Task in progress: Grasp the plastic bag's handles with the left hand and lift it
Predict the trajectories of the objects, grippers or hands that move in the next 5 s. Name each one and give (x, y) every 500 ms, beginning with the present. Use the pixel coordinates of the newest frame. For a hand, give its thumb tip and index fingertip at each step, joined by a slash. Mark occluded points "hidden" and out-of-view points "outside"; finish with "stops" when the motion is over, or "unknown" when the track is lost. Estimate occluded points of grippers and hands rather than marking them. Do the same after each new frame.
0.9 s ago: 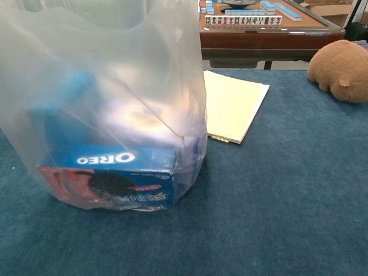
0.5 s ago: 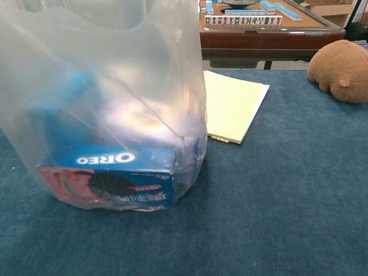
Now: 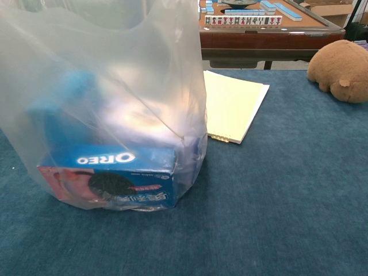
translucent plastic bag of snacks: (109, 100) (109, 100) (109, 100) (109, 100) (108, 101) (107, 101) (108, 103) (112, 104) (125, 104) (132, 104) (135, 104)
left robot hand: outside outside outside outside outside outside outside (118, 0)/(152, 1) (147, 0)/(183, 2) (166, 0)/(203, 4) (178, 0)/(212, 5)

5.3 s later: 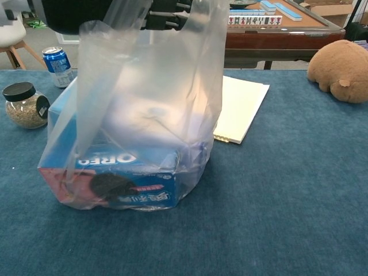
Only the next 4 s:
translucent plastic bag of snacks: (137, 104) (140, 103) (145, 102) (153, 103) (154, 102) (151, 100) (142, 101) (140, 96) (140, 89)
left robot hand: (184, 0)/(215, 5) (186, 0)/(220, 3) (197, 0)/(236, 1) (219, 0)/(260, 2) (220, 0)/(257, 1) outside outside outside outside

